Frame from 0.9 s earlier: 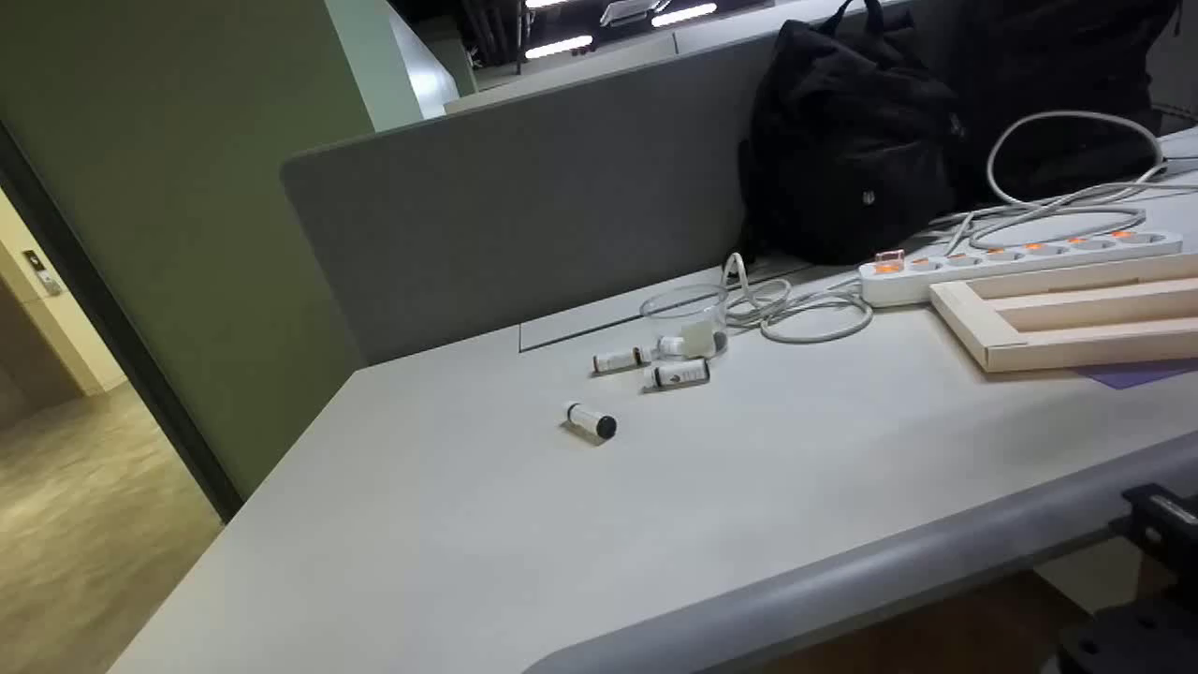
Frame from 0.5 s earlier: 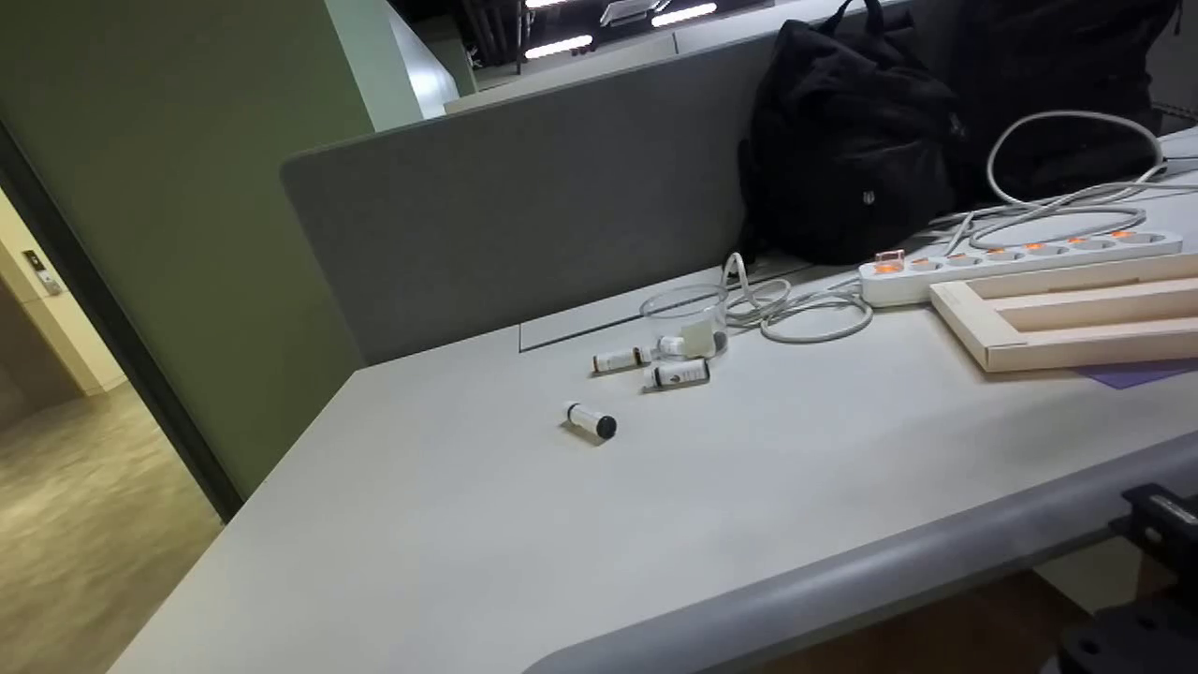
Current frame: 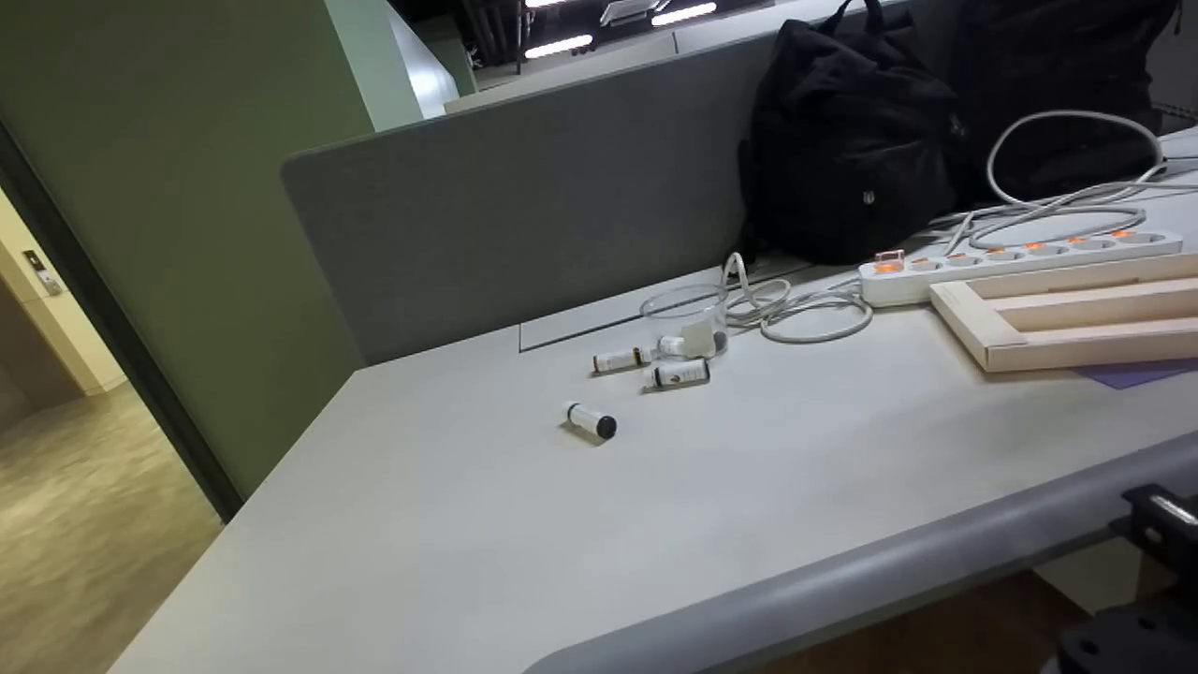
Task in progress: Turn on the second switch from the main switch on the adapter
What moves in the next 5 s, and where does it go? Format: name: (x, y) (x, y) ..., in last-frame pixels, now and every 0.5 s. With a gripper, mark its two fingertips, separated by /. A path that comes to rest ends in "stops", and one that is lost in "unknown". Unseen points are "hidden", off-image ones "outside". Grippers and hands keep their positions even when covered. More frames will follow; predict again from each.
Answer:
black robot gripper: outside outside outside outside (893, 183)/(917, 178) (894, 183)/(917, 178) (895, 183)/(917, 178) (917, 204)/(933, 200) (939, 224)/(949, 222) (936, 253)/(946, 251) (928, 258)/(938, 257)

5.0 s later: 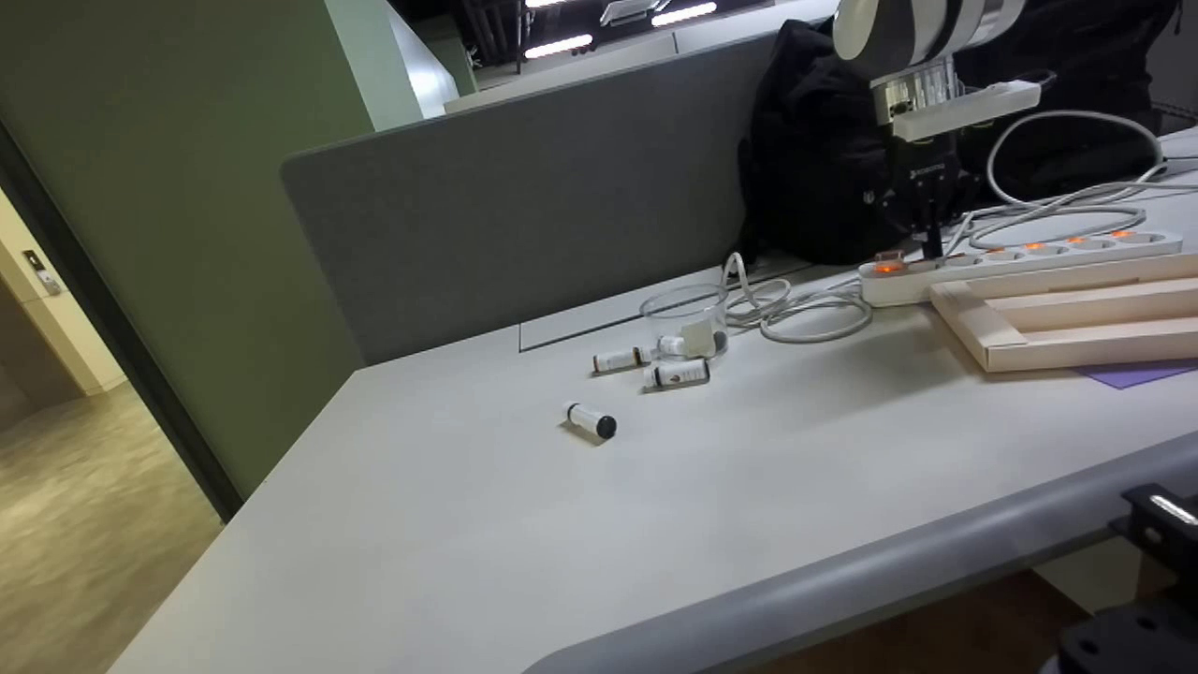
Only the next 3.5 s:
black robot gripper: (928, 258)/(938, 257) (942, 250)/(952, 248) (957, 249)/(966, 247) (958, 252)/(968, 250) (955, 255)/(966, 253) (953, 241)/(968, 238) (950, 212)/(971, 206) (946, 182)/(974, 174)

